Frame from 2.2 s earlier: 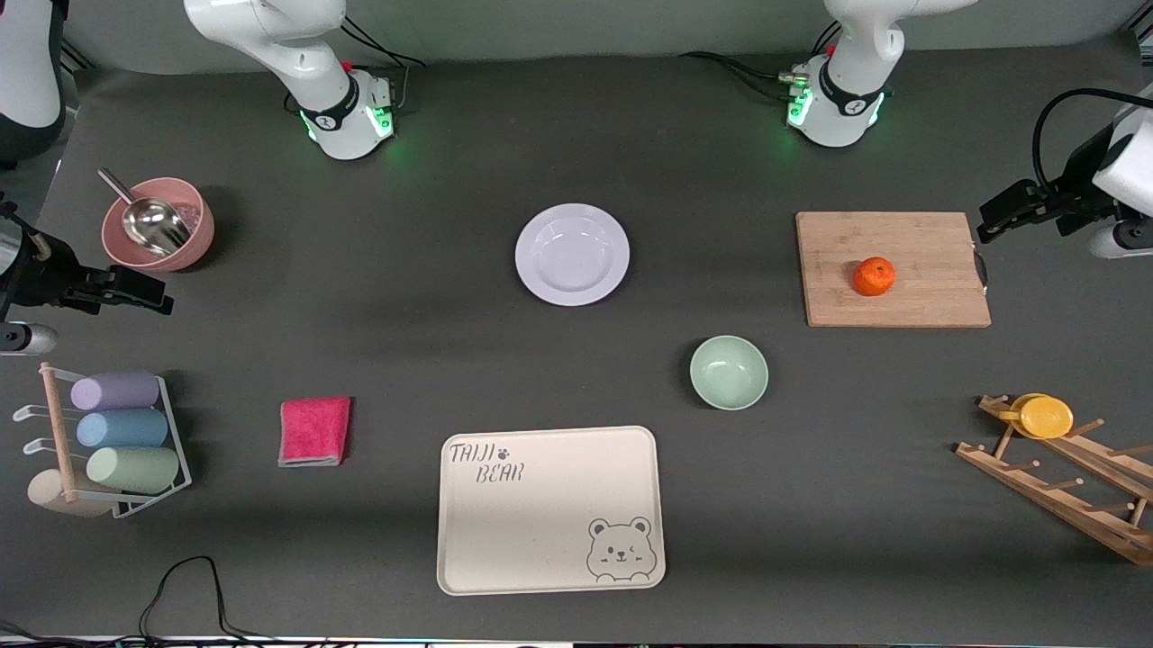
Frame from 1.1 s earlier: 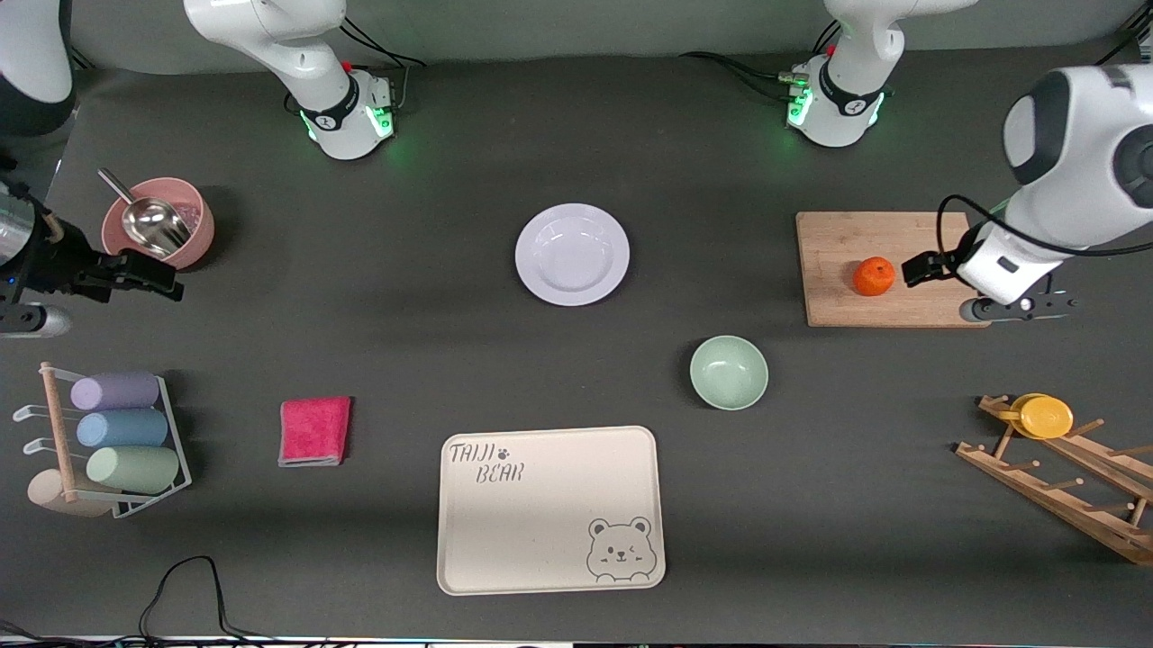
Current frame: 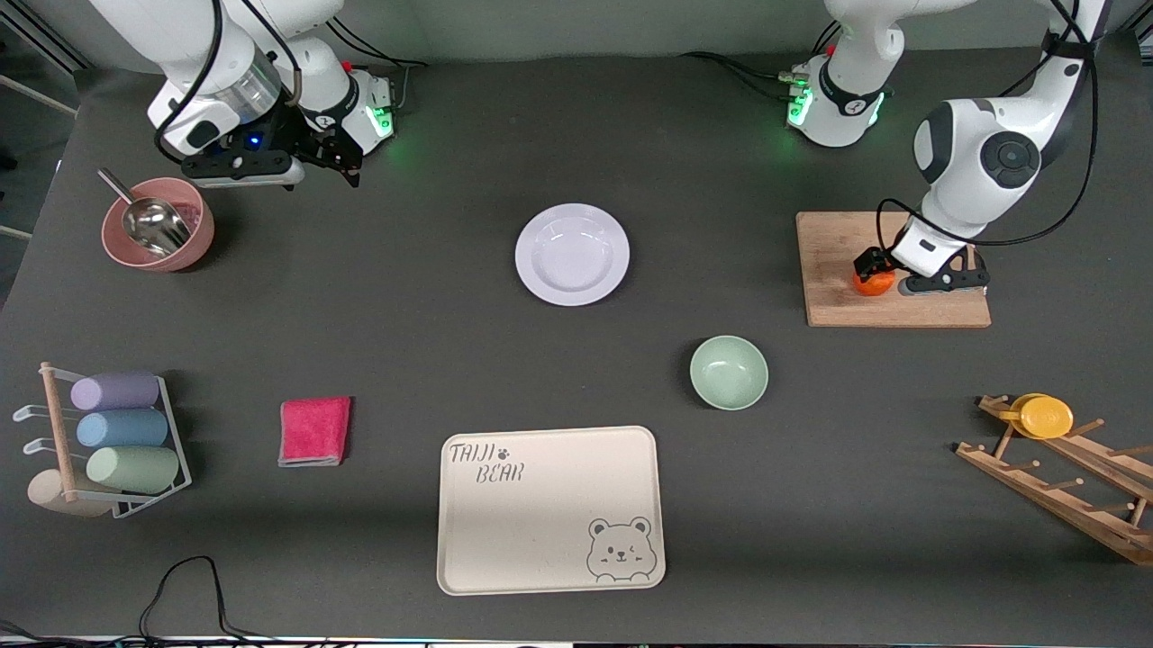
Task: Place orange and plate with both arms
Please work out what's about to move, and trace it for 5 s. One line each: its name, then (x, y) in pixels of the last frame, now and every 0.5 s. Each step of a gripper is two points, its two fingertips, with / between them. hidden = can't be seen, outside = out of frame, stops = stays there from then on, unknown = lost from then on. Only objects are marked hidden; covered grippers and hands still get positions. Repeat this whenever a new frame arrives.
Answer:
orange: (874, 275) (874, 275) (876, 268) (859, 256) (743, 237) (603, 226) (578, 233) (573, 238) (570, 242) stops
robot's left gripper: (863, 279)/(911, 274) (855, 280)/(901, 275) (860, 281)/(891, 277) (853, 259)/(887, 256) (733, 226)/(771, 225) (577, 231)/(613, 224) (562, 236)/(595, 229) (553, 240)/(584, 234) (550, 247)/(581, 242) (543, 254)/(587, 246) (577, 281)/(627, 266)
robot's right gripper: (294, 186)/(354, 183) (331, 181)/(383, 169) (392, 209)/(429, 191) (426, 231)/(450, 210) (445, 251)/(463, 230) (453, 261)/(468, 244) (458, 263)/(472, 246) (461, 265)/(474, 248) (469, 262)/(476, 254) stops

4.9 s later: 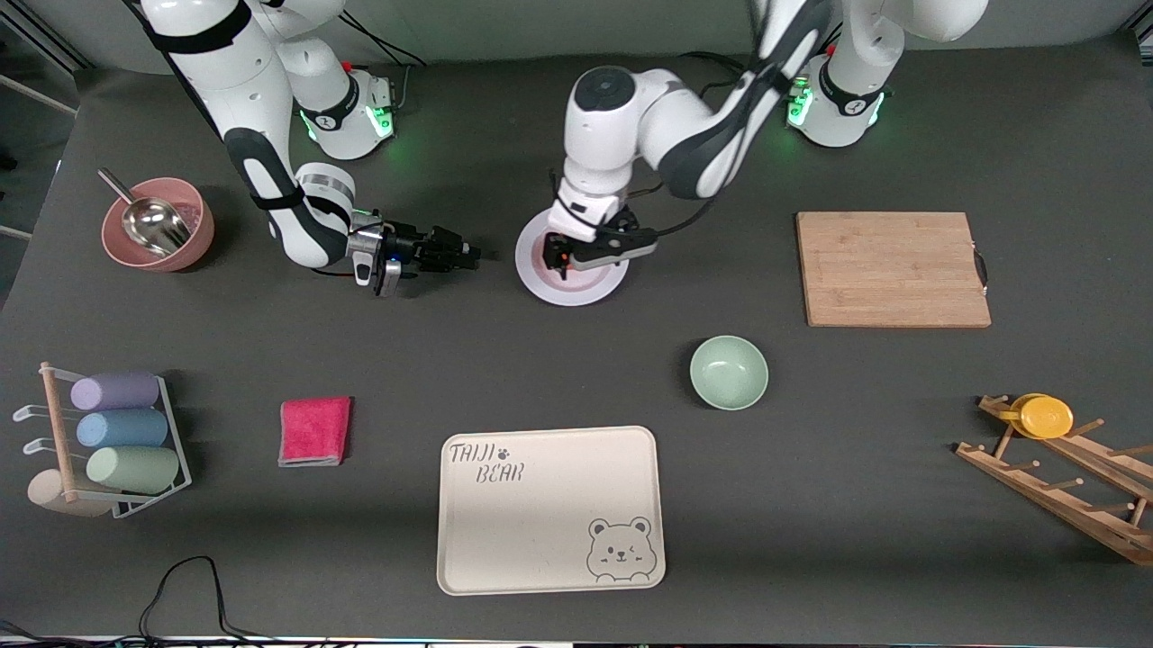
orange: (566, 250) (566, 250) (566, 250) (566, 251) (568, 253) (561, 257) (557, 320) (556, 392) (556, 468) (559, 487) (560, 486)
pale lavender plate: (573, 254) (573, 254) (573, 254) (574, 255) (576, 258) (570, 263) (564, 328) (563, 401) (564, 477) (565, 495) (566, 493)
robot's left gripper: (564, 276)/(613, 263) (716, 300)/(779, 291) (882, 284)/(954, 276) (954, 256)/(1029, 252) (953, 254)/(1028, 250) (953, 254)/(1029, 250) (956, 256)/(1032, 252) (946, 256)/(1021, 256) (949, 262)/(1025, 261) stops
robot's right gripper: (474, 264)/(480, 254) (488, 270)/(494, 260) (523, 265)/(529, 256) (531, 262)/(532, 261) (532, 267)/(532, 266) (516, 260)/(516, 259) (506, 307)/(506, 307) (511, 431)/(511, 430) (505, 496)/(505, 496) (514, 495)/(514, 495) (515, 495)/(517, 494)

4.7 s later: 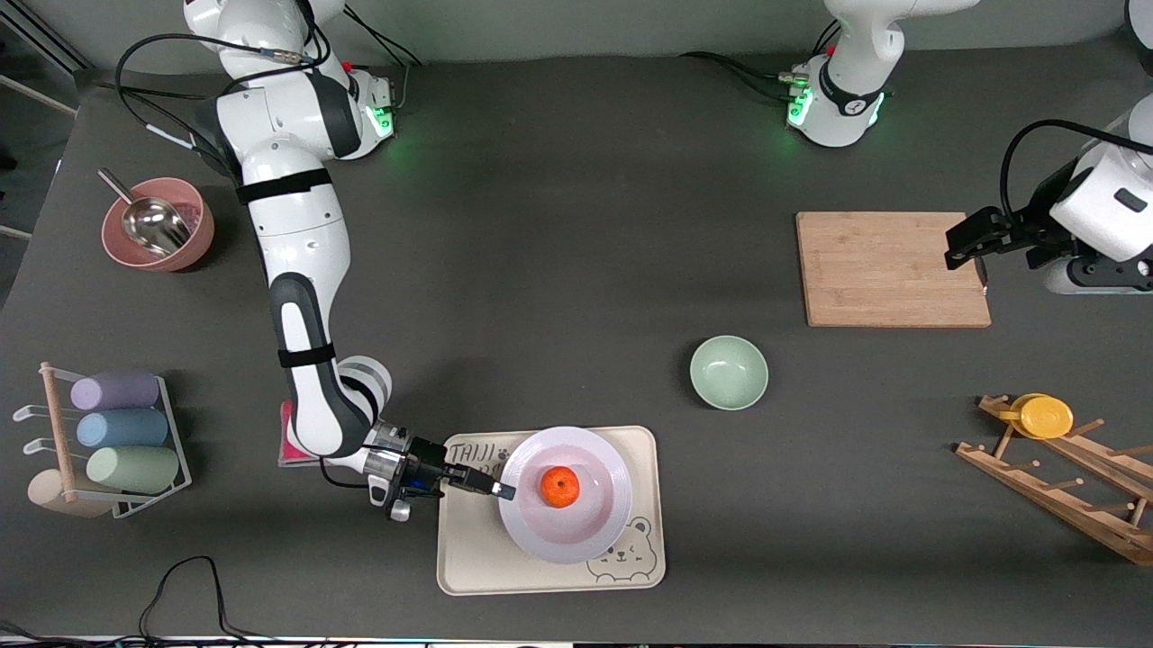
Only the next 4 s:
robot's left gripper: (951, 263)/(1027, 262) (955, 268)/(1031, 267) (960, 273)/(1036, 272) (962, 278)/(1038, 277) (965, 275)/(1041, 273) (965, 270)/(1039, 268) (953, 264)/(1024, 263) (973, 263)/(1045, 261) (1014, 253)/(1095, 248)
robot's right gripper: (514, 495)/(514, 495) (513, 495)/(517, 494) (507, 492)/(515, 490) (474, 491)/(488, 493) (365, 466)/(400, 459) (193, 400)/(249, 388) (108, 313)/(175, 302) (92, 299)/(161, 290) (87, 297)/(155, 289)

